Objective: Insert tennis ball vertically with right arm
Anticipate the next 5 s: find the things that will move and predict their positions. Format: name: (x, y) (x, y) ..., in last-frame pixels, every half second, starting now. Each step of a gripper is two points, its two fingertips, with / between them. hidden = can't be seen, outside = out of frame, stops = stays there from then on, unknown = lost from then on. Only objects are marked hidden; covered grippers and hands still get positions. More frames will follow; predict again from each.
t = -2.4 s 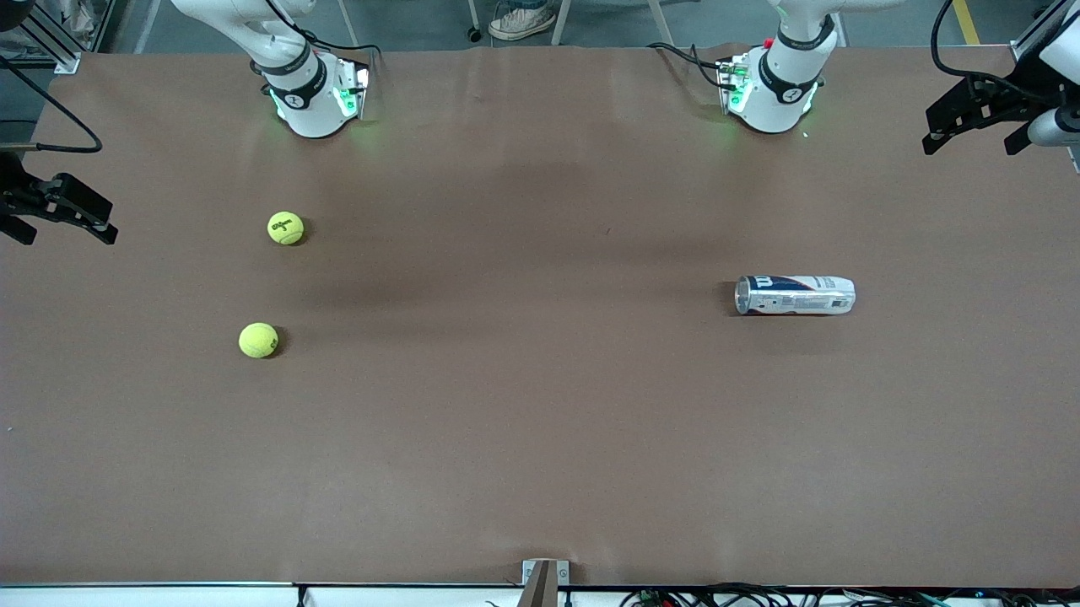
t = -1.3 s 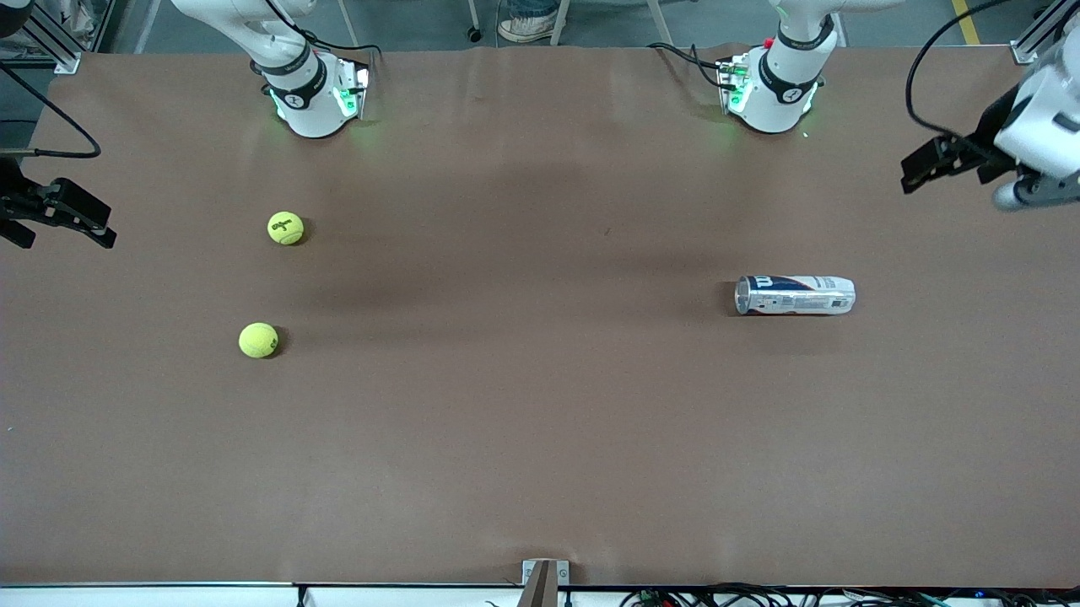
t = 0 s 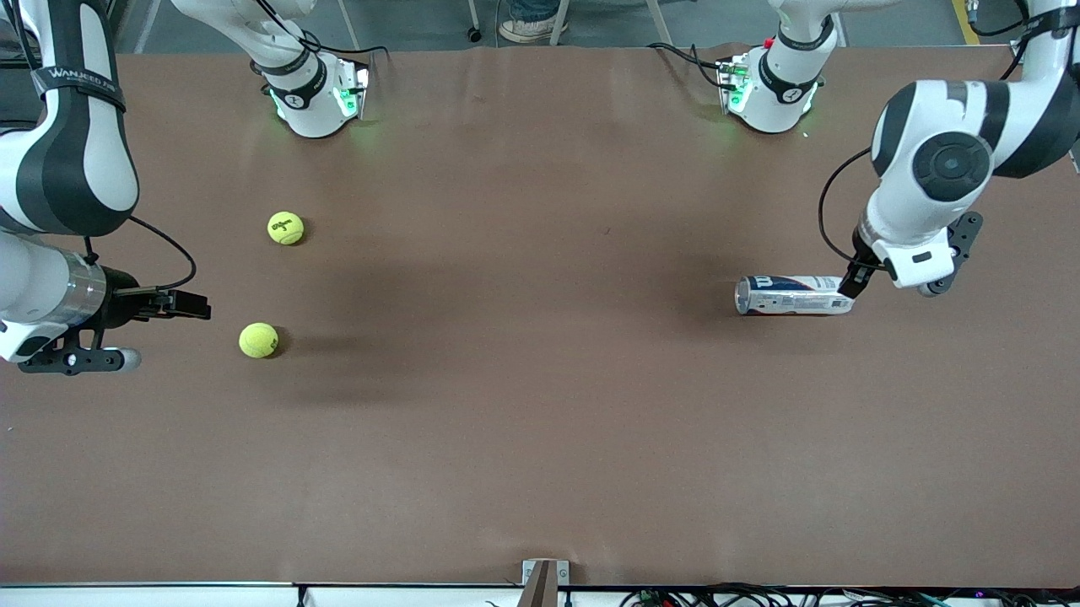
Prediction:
yellow tennis ball: (258, 341) (258, 341) (258, 341) (258, 341) (258, 341) (258, 341) (258, 341) (256, 338) (251, 332) (246, 327) (272, 301)
clear tennis ball can with white and blue label: (795, 295) (795, 295) (795, 295) (795, 295) (795, 295) (795, 295) (778, 309) (722, 321) (648, 320) (574, 318) (510, 305)
robot's left gripper: (848, 286)/(871, 241) (826, 311)/(830, 265) (813, 316)/(813, 271) (803, 317)/(803, 274) (798, 315)/(798, 273) (799, 311)/(799, 278) (789, 330)/(788, 296) (743, 351)/(742, 315) (677, 351)/(677, 315) (577, 343)/(578, 307) (508, 328)/(515, 294)
robot's right gripper: (149, 315)/(206, 313) (145, 333)/(202, 332) (162, 334)/(216, 333) (194, 330)/(243, 331) (216, 331)/(262, 332) (228, 337)/(271, 337) (234, 337)/(276, 338) (242, 338)/(277, 339) (245, 341)/(275, 340) (232, 336)/(263, 335) (254, 296)/(289, 295)

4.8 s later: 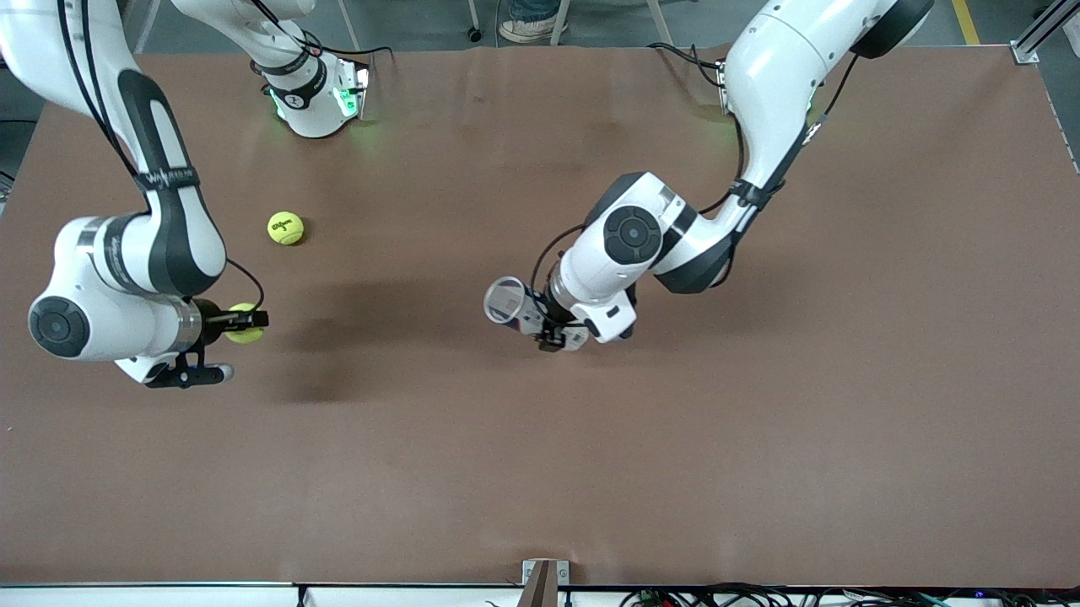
yellow tennis ball: (243, 324) (312, 279) (382, 243) (411, 232) (432, 254) (442, 264) (449, 267) (452, 269) (455, 272) stops
clear tennis ball can with white and blue label: (537, 317) (491, 299) (470, 294) (466, 287) stops
robot's left gripper: (540, 339)/(543, 304) (484, 325)/(492, 291) (469, 323)/(476, 289) (462, 312)/(468, 280) stops
robot's right gripper: (230, 323)/(263, 320) (303, 278)/(339, 280) (367, 227)/(404, 232) (400, 225)/(438, 232) (420, 252)/(456, 260) (425, 256)/(460, 265) (420, 252)/(469, 263) (358, 261)/(410, 272) (257, 276)/(306, 281) (246, 244)/(291, 246) (242, 224)/(285, 229)

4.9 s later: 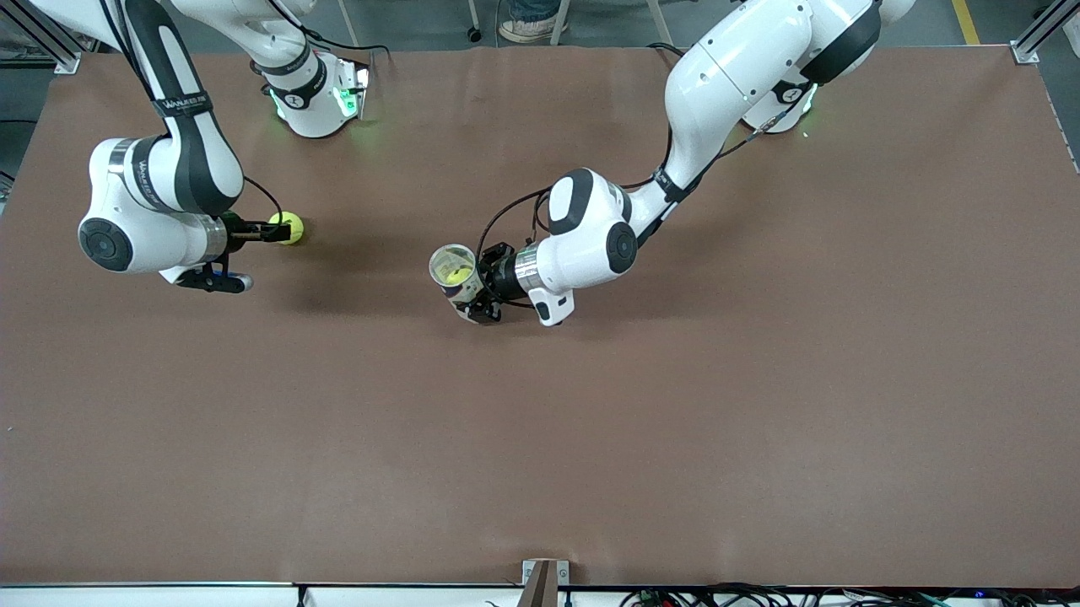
yellow tennis ball: (459, 278) (459, 279) (459, 280) (460, 281) (468, 295) stops
yellow tennis ball with black logo: (285, 228) (285, 228) (285, 228) (285, 228) (285, 228) (281, 229) (313, 232) (355, 235) (400, 245) (433, 255) (441, 260)
robot's right gripper: (243, 224)/(286, 229) (256, 229)/(297, 234) (264, 227)/(303, 233) (263, 225)/(302, 231) (271, 223)/(304, 228) (273, 224)/(300, 228) (247, 235)/(281, 236) (325, 228)/(363, 232) (401, 241)/(437, 248) (423, 249)/(459, 256) (429, 253)/(465, 260)

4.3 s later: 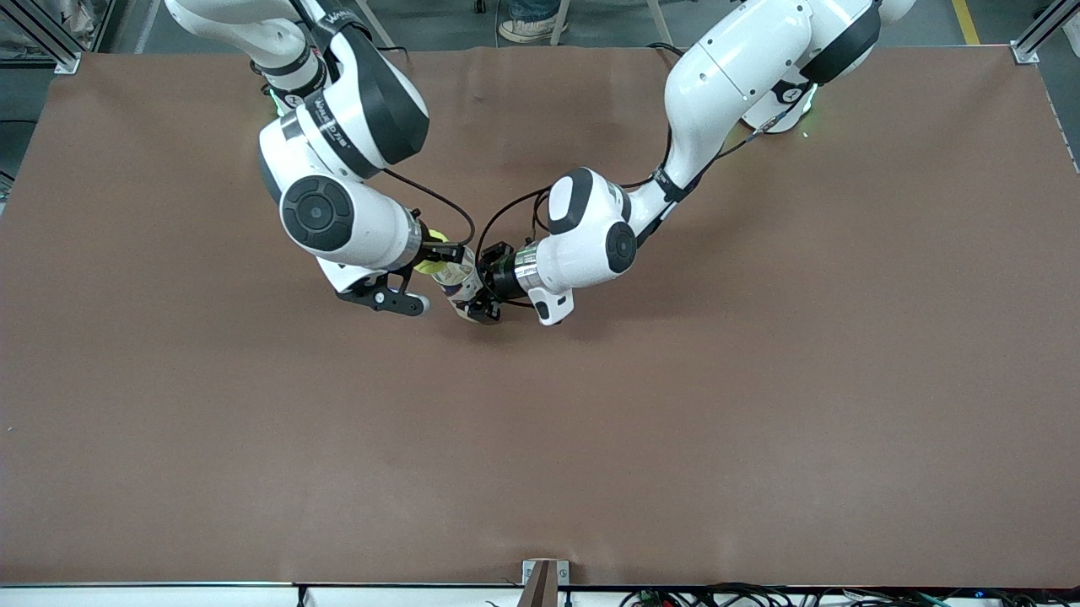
yellow tennis ball with black logo: (430, 253) (438, 258) (446, 264) (454, 270) (463, 278) (471, 285) (472, 285) stops
robot's left gripper: (458, 307)/(465, 275) (458, 306)/(465, 275) (458, 306)/(465, 275) (458, 307)/(465, 274) (463, 309)/(470, 276) (471, 317)/(477, 282) (474, 322)/(481, 279) (482, 322)/(489, 280) (495, 326)/(501, 284) (515, 321)/(529, 280) (607, 336)/(631, 297)
robot's right gripper: (414, 247)/(450, 254) (428, 252)/(464, 260) (423, 252)/(469, 262) (415, 250)/(466, 261) (304, 218)/(361, 229) (189, 196)/(246, 202) (92, 215)/(148, 213) (22, 232)/(93, 229) (2, 231)/(77, 230) (15, 236)/(90, 235) (19, 239)/(93, 238)

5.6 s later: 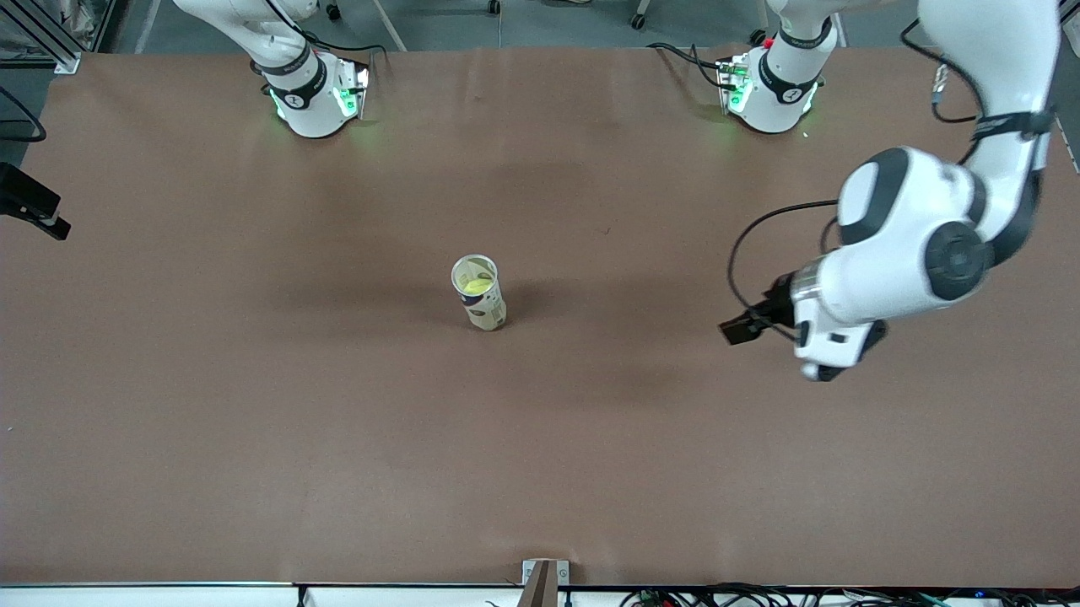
robot's left gripper: (722, 330)/(762, 300) (870, 303)/(918, 280) (901, 279)/(963, 264) (887, 271)/(952, 263) (917, 226)/(985, 222) (921, 183)/(993, 178) (934, 166)/(1007, 161) (939, 154)/(1014, 150) (926, 140)/(1003, 140) stops

